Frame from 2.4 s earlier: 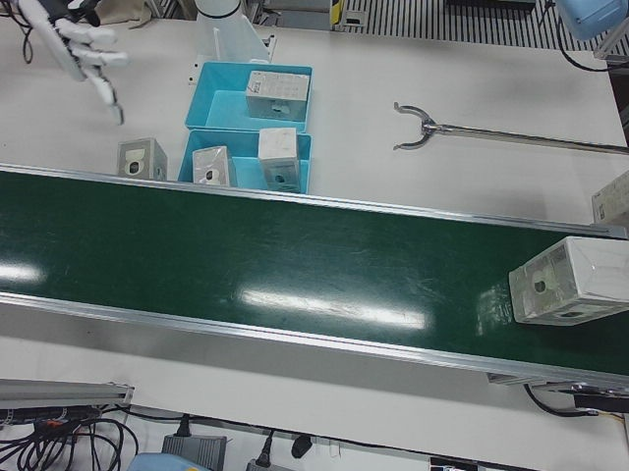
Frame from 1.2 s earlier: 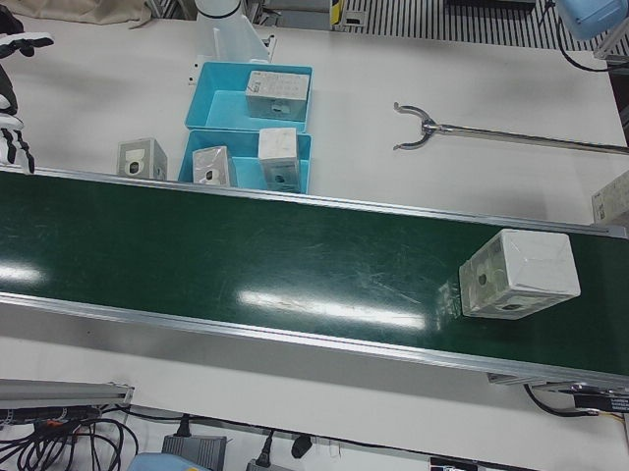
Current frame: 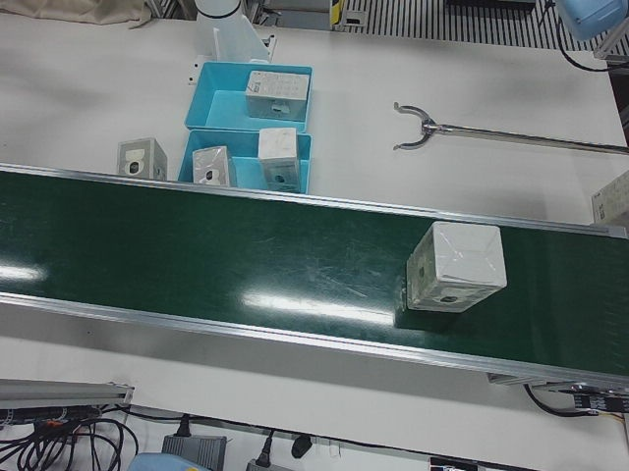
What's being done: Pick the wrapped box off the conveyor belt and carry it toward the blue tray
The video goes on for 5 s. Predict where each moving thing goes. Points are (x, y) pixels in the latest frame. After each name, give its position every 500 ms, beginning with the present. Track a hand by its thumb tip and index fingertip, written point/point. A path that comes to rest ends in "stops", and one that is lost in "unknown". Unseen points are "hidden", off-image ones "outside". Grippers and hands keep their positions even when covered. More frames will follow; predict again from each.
white plastic-wrapped box: (455, 267) (431, 264) (406, 261) (381, 258) (355, 255) (328, 252) (303, 249) (279, 246) (254, 244) (231, 241) (208, 238)

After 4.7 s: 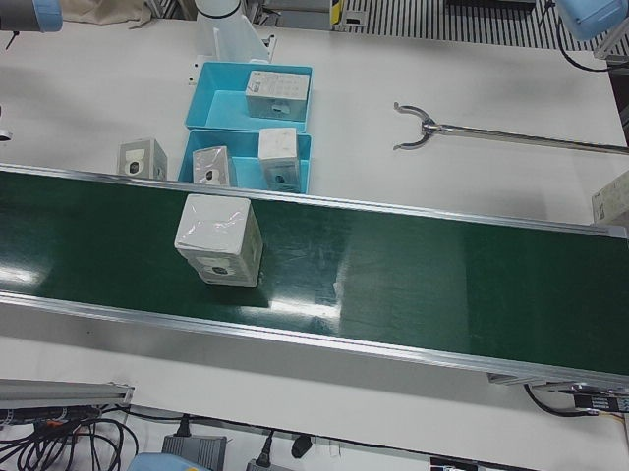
white plastic-wrapped box: (220, 239) (197, 237) (173, 234) (150, 231) (126, 229) (104, 226) (82, 223) (63, 217) (82, 179) (133, 114) (184, 48)
white plastic-wrapped box: (616, 200) (616, 200) (616, 200) (616, 200) (616, 200) hidden hidden hidden hidden hidden (611, 291)
white five-fingered robot hand: (11, 135)/(0, 221) (8, 142)/(0, 227) (5, 148)/(0, 234) (27, 164)/(0, 249) (48, 175)/(2, 259) (53, 172)/(6, 257) (59, 170)/(12, 253) (64, 170)/(29, 235) (91, 139)/(63, 187) (136, 83)/(111, 113) (180, 27)/(160, 39)

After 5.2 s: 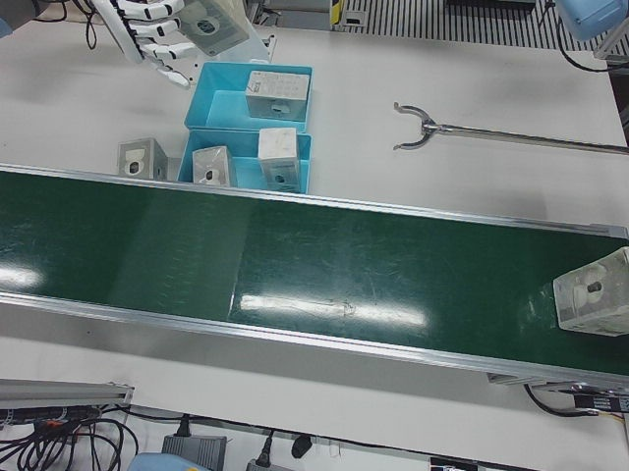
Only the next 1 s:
white plastic-wrapped box: (208, 17) (212, 54) (216, 91)
white plastic-wrapped box: (611, 291) (592, 288) (572, 285)
white five-fingered robot hand: (201, 0)/(183, 4) (194, 0)/(191, 12) (187, 0)/(198, 20)

